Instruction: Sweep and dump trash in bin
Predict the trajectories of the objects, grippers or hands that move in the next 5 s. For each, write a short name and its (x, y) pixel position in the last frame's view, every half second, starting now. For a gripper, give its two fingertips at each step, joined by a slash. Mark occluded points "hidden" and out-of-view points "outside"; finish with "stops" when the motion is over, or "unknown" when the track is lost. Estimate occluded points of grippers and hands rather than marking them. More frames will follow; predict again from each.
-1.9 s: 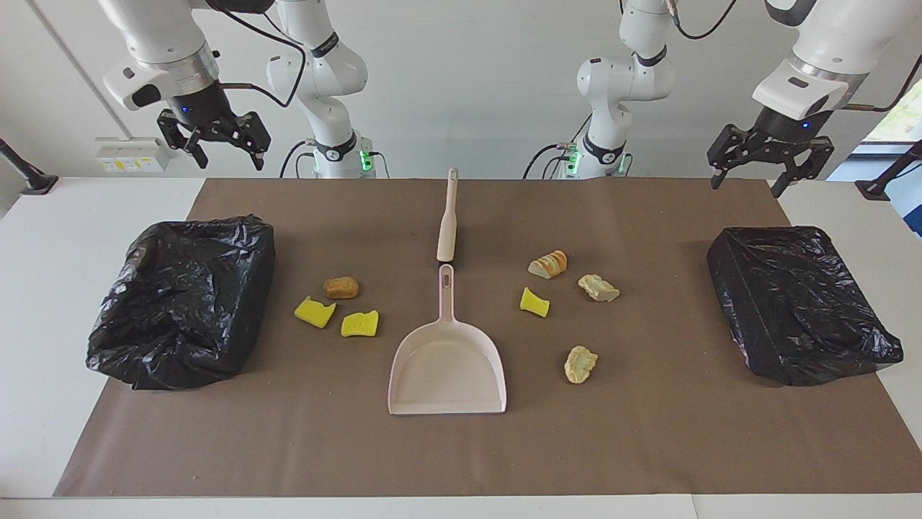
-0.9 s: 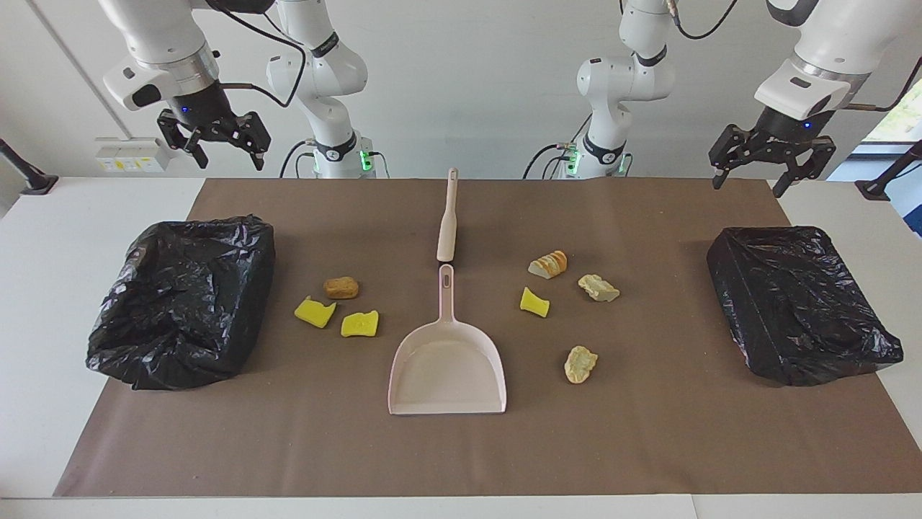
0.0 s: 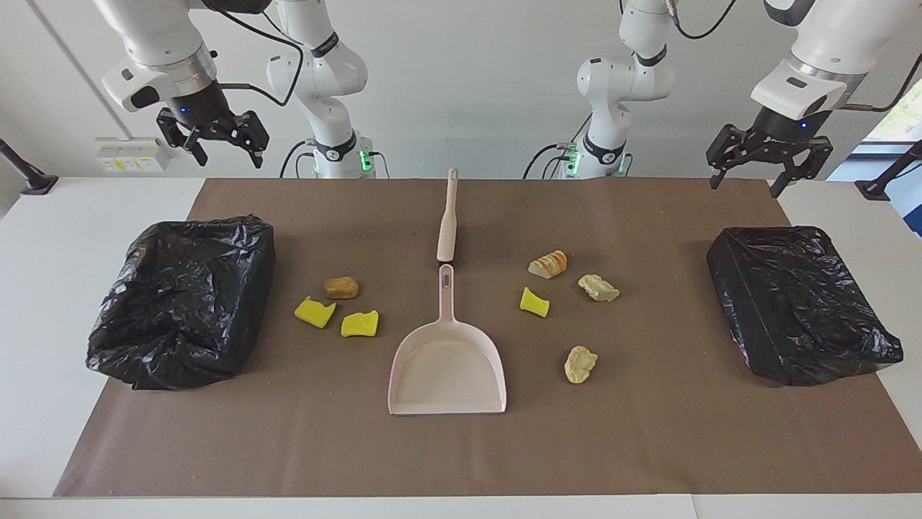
robot's left gripper: (718, 186)/(774, 193) (709, 186)/(765, 194) (638, 190)/(690, 204) (542, 196)/(586, 209) (481, 189)/(519, 201) (439, 184)/(472, 195) (434, 183)/(466, 191) (441, 192)/(459, 196) (447, 194)/(456, 196) stops
robot's right gripper: (207, 163)/(258, 165) (204, 161)/(255, 163) (206, 160)/(257, 162) (208, 158)/(258, 160) (226, 175)/(276, 175) (284, 256)/(332, 252) (329, 294)/(374, 291) (375, 295)/(417, 292) (414, 306)/(455, 305) (420, 305)/(461, 303) (422, 299)/(457, 294)

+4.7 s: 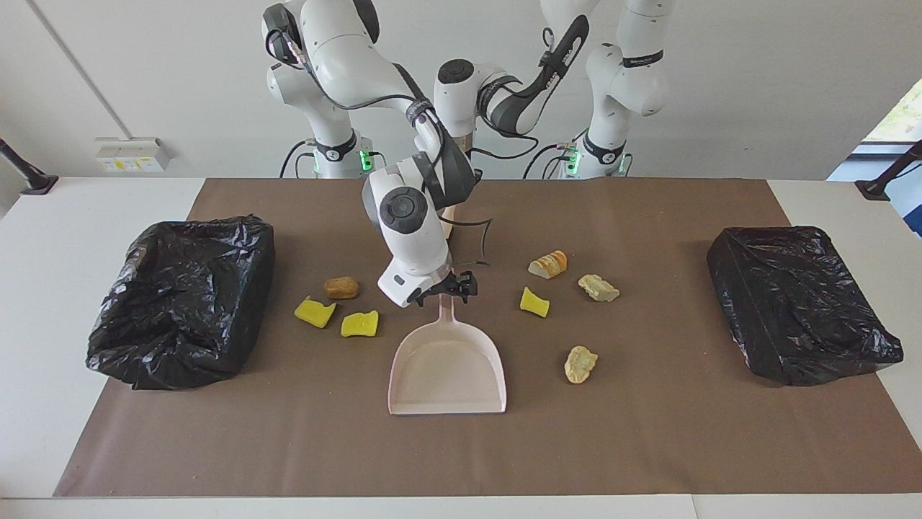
pink dustpan: (447, 358) (448, 359) (447, 360) (448, 329) (456, 294) (464, 283) (470, 281) stops
beige hand brush: (447, 221) (455, 222) (473, 226) (530, 248) (595, 270) (616, 273) (606, 278) (567, 279) (527, 268) (525, 253) (561, 236)
yellow sponge piece: (534, 303) (534, 303) (534, 303) (534, 303) (534, 303) (534, 303) (534, 303) (528, 300) (486, 284) (462, 275) (464, 273)
pale lumpy food scrap: (598, 288) (598, 288) (598, 288) (598, 288) (598, 288) (598, 288) (591, 288) (558, 283) (515, 275) (490, 271) (490, 268)
robot's left gripper: (449, 196)/(458, 198) (456, 196)/(466, 198) (474, 190)/(484, 191) (524, 208)/(535, 208) (575, 229)/(585, 227) (590, 235)/(600, 231) (583, 244)/(593, 241) (543, 240)/(552, 240) (491, 219)/(501, 220) (519, 211)/(529, 212) (541, 200)/(549, 197)
robot's right gripper: (423, 303)/(463, 300) (425, 296)/(451, 293) (426, 293)/(439, 290) (394, 273)/(405, 265) (393, 261)/(400, 250) (401, 256)/(407, 246) stops

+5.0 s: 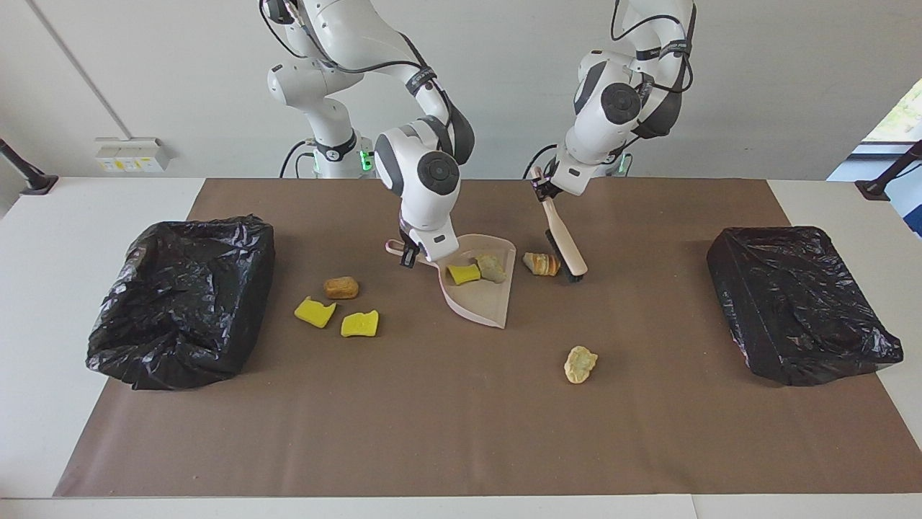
pink dustpan: (470, 277) (470, 274) (470, 274) (470, 274) (470, 274) (470, 281) (481, 288) stops
beige hand brush: (562, 235) (565, 243) (537, 252) (503, 252) (505, 259) (558, 285) (605, 332) (612, 347) (591, 335) (557, 309) (532, 289)
orange-striped bread piece: (542, 264) (553, 261) (527, 272) (485, 282) (484, 284) (484, 293) (494, 301) (501, 304) (497, 303) (496, 300) (487, 290)
pale oval food scrap: (581, 363) (581, 363) (581, 363) (581, 363) (581, 363) (581, 363) (581, 363) (581, 363) (566, 356) (531, 331) (507, 314)
robot's left gripper: (541, 199)/(549, 197) (538, 211)/(546, 207) (515, 222)/(524, 219) (486, 215)/(496, 214) (488, 218)/(498, 218) (544, 238)/(554, 238) (597, 283)/(609, 284) (614, 299)/(626, 301) (600, 288)/(612, 291) (568, 264)/(579, 267) (542, 246)/(552, 249)
robot's right gripper: (408, 260)/(411, 249) (407, 259)/(411, 248) (407, 259)/(411, 248) (407, 259)/(411, 248) (407, 259)/(411, 248) (407, 258)/(413, 248) (419, 258)/(425, 248) stops

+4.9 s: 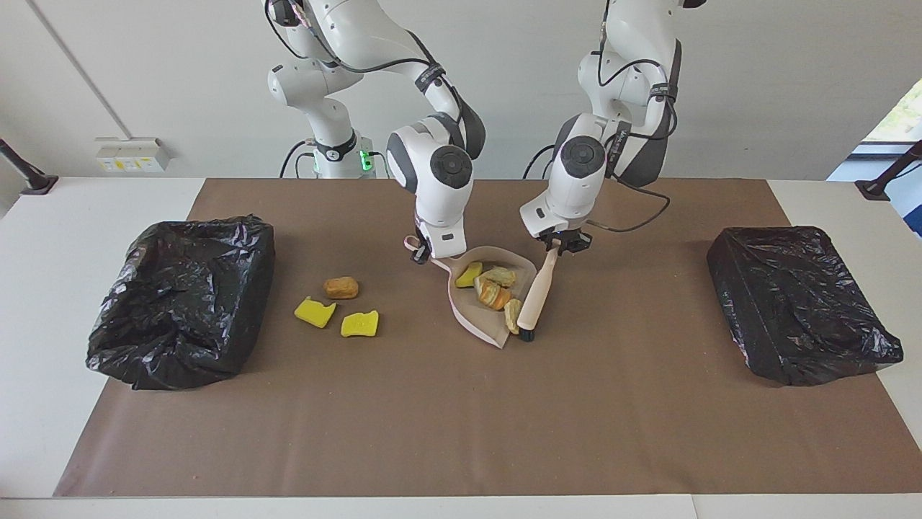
pink dustpan: (486, 291) (486, 291) (486, 291) (479, 293) (413, 288) (339, 279) (254, 265) (181, 262) (158, 267) (145, 270) (142, 267)
beige hand brush: (537, 293) (516, 280) (523, 276) (541, 267) (523, 244) (505, 223) (494, 213) stops
yellow sponge piece: (470, 275) (474, 268) (477, 268) (471, 269) (410, 262) (339, 251) (252, 239) (176, 237) (160, 242) stops
orange-striped bread piece: (493, 293) (469, 283) (470, 283) (463, 285) (395, 276) (319, 265) (231, 254) (155, 252) (144, 258) (142, 261) (151, 259)
pale lumpy food scrap: (498, 277) (493, 275) (494, 278) (489, 281) (428, 275) (358, 266) (273, 252) (201, 249) (189, 252) (182, 252) (182, 247)
pale oval food scrap: (513, 316) (490, 307) (487, 307) (481, 310) (412, 305) (335, 296) (250, 284) (181, 278) (172, 283) (172, 286) (185, 285)
robot's left gripper: (550, 250)/(560, 253) (528, 239)/(538, 242) (534, 233)/(544, 237) (539, 225)/(550, 225) (525, 212)/(535, 212) (495, 185)/(505, 185) (484, 180)/(493, 180) (483, 179)/(493, 179) (481, 192)/(512, 193) (536, 212)/(578, 219) (630, 200)/(682, 208)
robot's right gripper: (423, 259)/(429, 250) (423, 259)/(429, 250) (423, 259)/(429, 250) (417, 261)/(423, 251) (351, 253)/(361, 243) (273, 237)/(284, 226) (173, 230)/(185, 218) (87, 230)/(99, 219) (52, 242)/(64, 230) (42, 247)/(50, 234) (43, 253)/(48, 239)

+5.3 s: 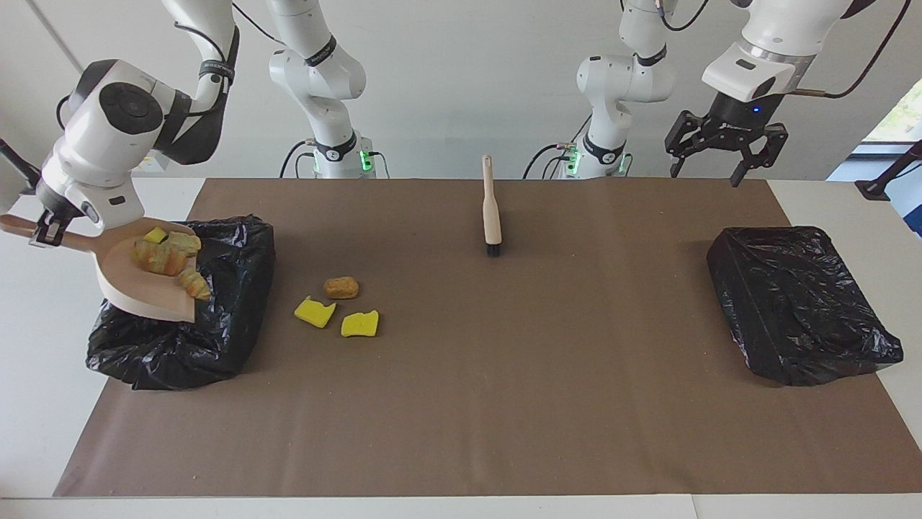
pink dustpan: (140, 265) (144, 262) (135, 257) (131, 246) (184, 241) (274, 260) (336, 276) (402, 300) (465, 333) (493, 342) (498, 339)
yellow sponge piece: (156, 236) (176, 256) (208, 261) (205, 262) hidden (205, 262) stops
orange-striped bread piece: (157, 258) (227, 270) (224, 283) stops
pale lumpy food scrap: (182, 244) (202, 247) (227, 256) (228, 257) hidden hidden (228, 257) stops
pale oval food scrap: (194, 284) (212, 278) (210, 296) stops
robot's left gripper: (677, 175)/(734, 183) (702, 162)/(757, 168) stops
robot's right gripper: (37, 243)/(42, 228) (46, 236)/(52, 221) (35, 229)/(42, 215) (18, 199)/(29, 186) (89, 188)/(103, 178) (207, 198)/(222, 191) (291, 204)/(306, 200) (399, 231)/(413, 231) (476, 265)/(489, 266) (496, 275)/(509, 275) (492, 273)/(505, 273)

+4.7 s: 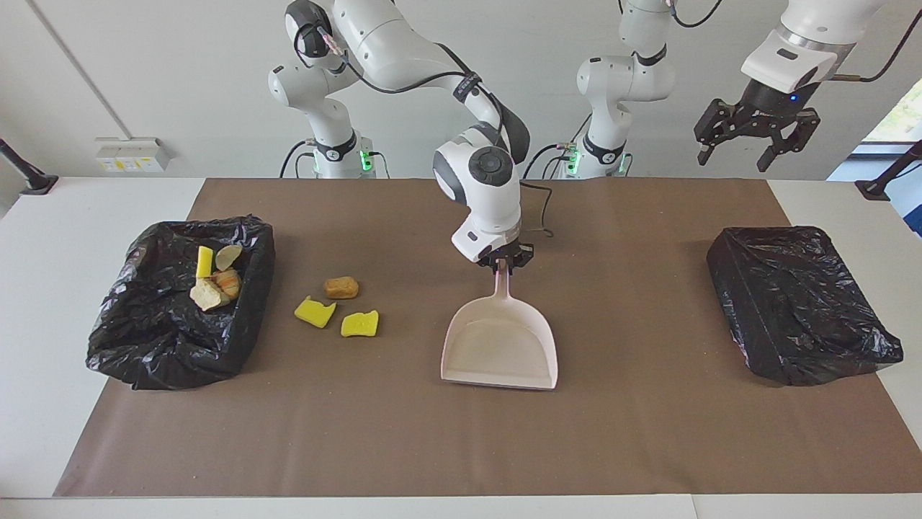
pink dustpan: (500, 339) (497, 339) (497, 339) (497, 339) (497, 339) (497, 339) (497, 339) (497, 339) (497, 339) (490, 338) (485, 323)
beige hand brush: (491, 212) (491, 212) (491, 212) (491, 212) (491, 212) (491, 212) (491, 212) (486, 212) (461, 216) (406, 228) (335, 260)
robot's left gripper: (706, 162)/(761, 167) (706, 162)/(761, 167) (706, 162)/(761, 167) (706, 162)/(761, 167) (678, 153)/(733, 161) (578, 207)/(629, 219) (498, 261)/(541, 269) (483, 277)/(522, 285) (487, 281)/(517, 286) (491, 281)/(504, 284) (504, 271)/(517, 275)
robot's right gripper: (496, 272)/(509, 272) (486, 270)/(508, 270) (453, 221)/(494, 220) (459, 179)/(496, 174) (465, 173)/(498, 169) (466, 175)/(497, 171) (477, 177)/(486, 176) (475, 176)/(484, 176) (446, 176)/(456, 175) (387, 180)/(397, 178) (325, 207)/(336, 206)

